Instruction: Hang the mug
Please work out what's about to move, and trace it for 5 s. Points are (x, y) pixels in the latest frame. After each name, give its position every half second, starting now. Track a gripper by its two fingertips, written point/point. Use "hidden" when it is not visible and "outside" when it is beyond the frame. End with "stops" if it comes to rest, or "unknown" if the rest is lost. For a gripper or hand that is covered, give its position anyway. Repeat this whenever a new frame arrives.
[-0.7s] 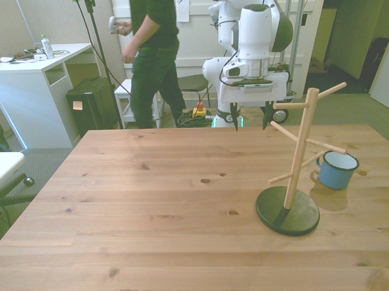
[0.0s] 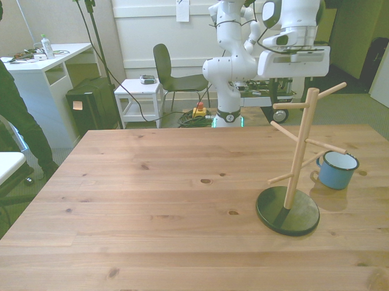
blue enamel mug: (337, 170) (337, 170) (337, 170) (337, 170) (337, 170) (337, 170) (337, 170) (336, 168) (331, 163) (327, 159) (340, 133)
robot gripper: (273, 105)/(303, 104) (295, 122)/(321, 121) (317, 138)/(339, 137) (334, 145)/(354, 143) (340, 158)/(359, 156) (340, 165)/(358, 163) (340, 169)/(356, 167) (340, 169)/(352, 167) (337, 163)/(346, 162) (335, 158)/(340, 157) (347, 130)/(351, 131)

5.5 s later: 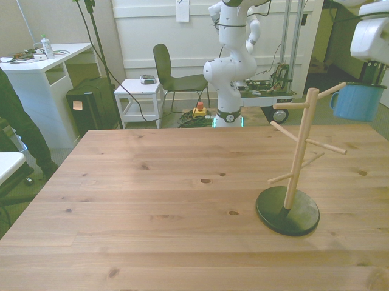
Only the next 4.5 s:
blue enamel mug: (357, 102) (372, 82) (368, 68) (367, 73) (358, 79) (346, 84) (337, 90) (336, 106) (327, 114) (311, 112)
robot gripper: (362, 98)/(367, 98) (380, 79)/(385, 79) (373, 65)/(378, 65) (373, 71)/(378, 72) (363, 75)/(369, 76) (352, 80)/(358, 81) (344, 86)/(350, 87) (338, 94)/(349, 91) (336, 87)/(353, 85) (339, 70)/(356, 71)

